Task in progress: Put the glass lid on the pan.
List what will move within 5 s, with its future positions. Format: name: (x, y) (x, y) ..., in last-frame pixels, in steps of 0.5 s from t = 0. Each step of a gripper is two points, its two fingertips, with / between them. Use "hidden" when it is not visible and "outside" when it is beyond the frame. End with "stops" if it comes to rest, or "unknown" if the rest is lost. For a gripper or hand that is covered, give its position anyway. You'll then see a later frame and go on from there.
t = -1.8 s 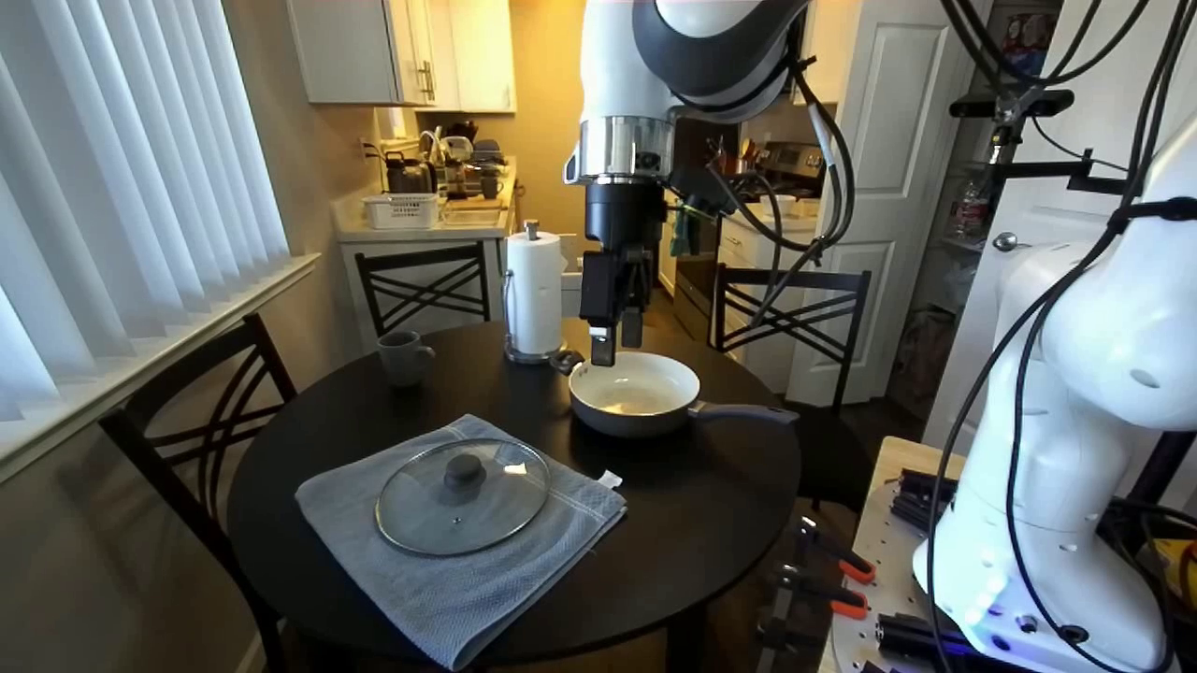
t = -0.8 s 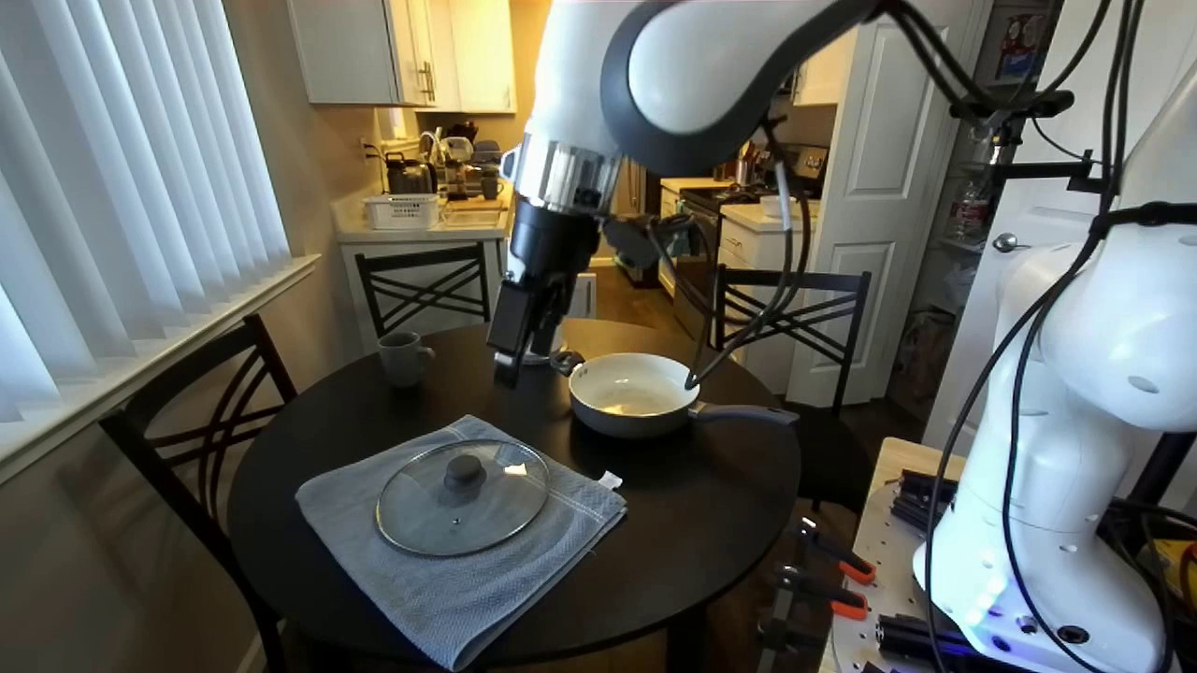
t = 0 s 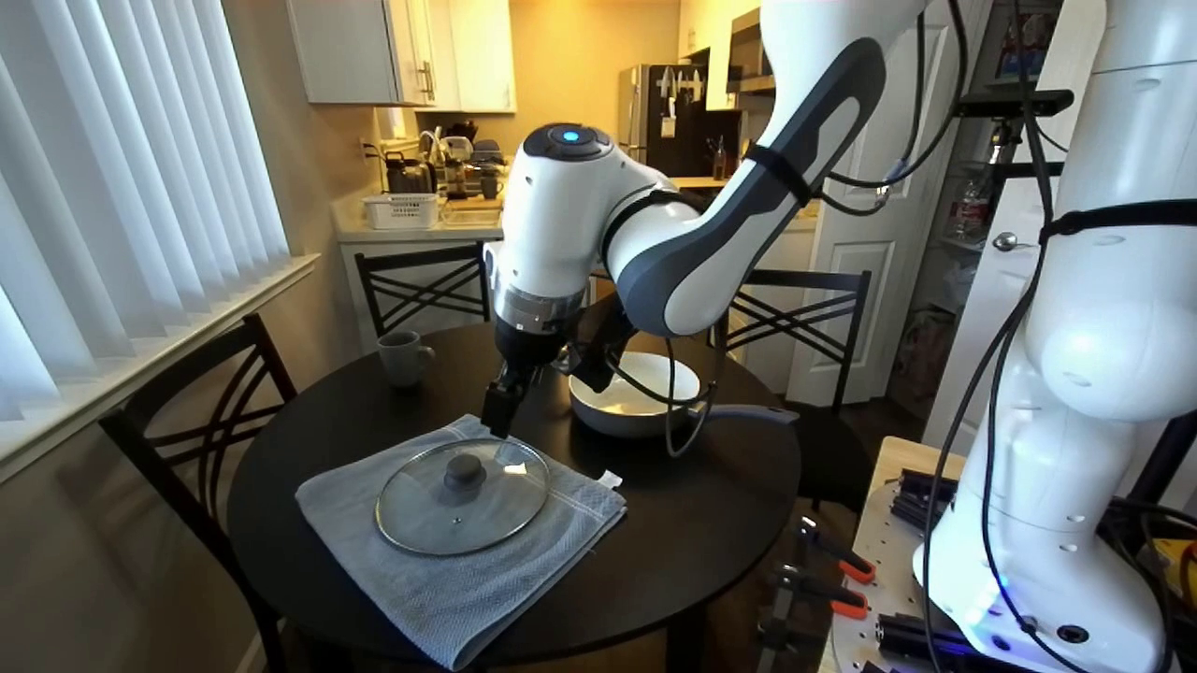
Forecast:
gripper: (529, 385)/(500, 432) (505, 444)/(470, 492) (497, 434)/(455, 468) (497, 433)/(454, 466) (509, 456)/(469, 492) (494, 465)/(450, 497) (487, 458)/(444, 488) (479, 463)/(444, 487) (488, 452)/(445, 480) (493, 451)/(449, 479) (487, 459)/(452, 480)

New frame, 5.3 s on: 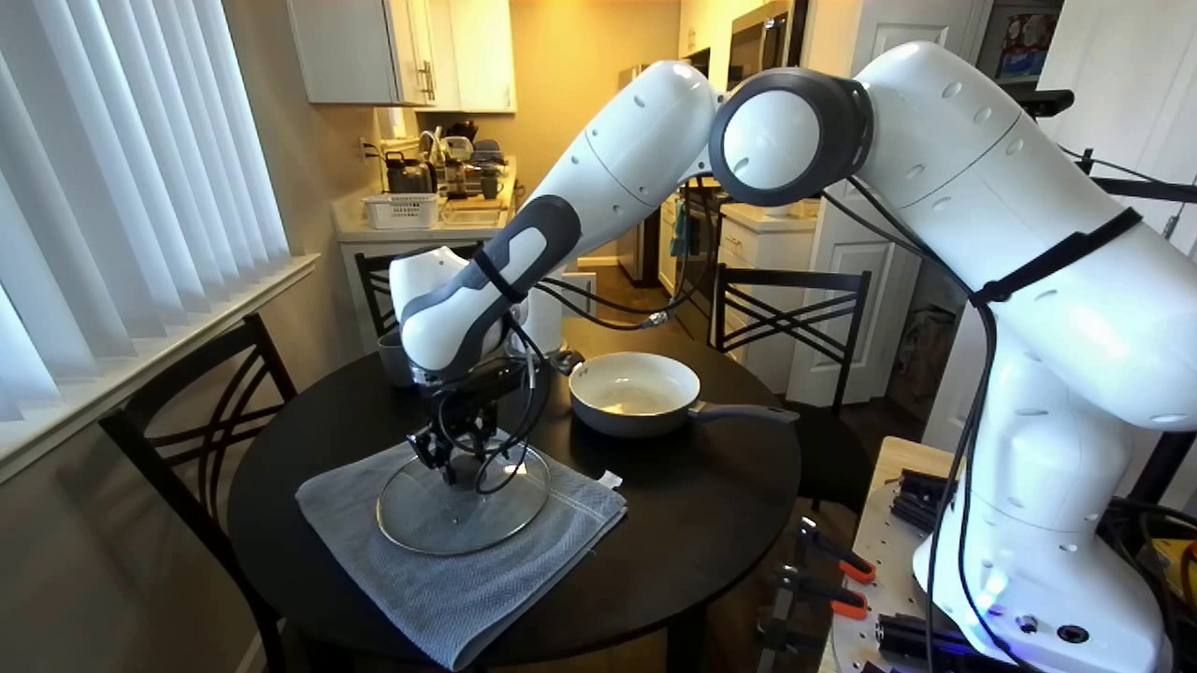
glass lid with gray knob: (462, 495) (461, 486) (455, 436) (491, 404) (561, 381) (605, 381) (630, 381) (637, 382) (631, 383) stops
gripper: (481, 464)/(452, 480) (481, 459)/(452, 474) (474, 406)/(444, 418) (507, 379)/(479, 390) (574, 357)/(549, 366) (627, 362)/(603, 369) (644, 362)/(618, 366) (652, 364)/(626, 367) (644, 365)/(619, 368) (641, 357)/(605, 362) (636, 335)/(595, 343)

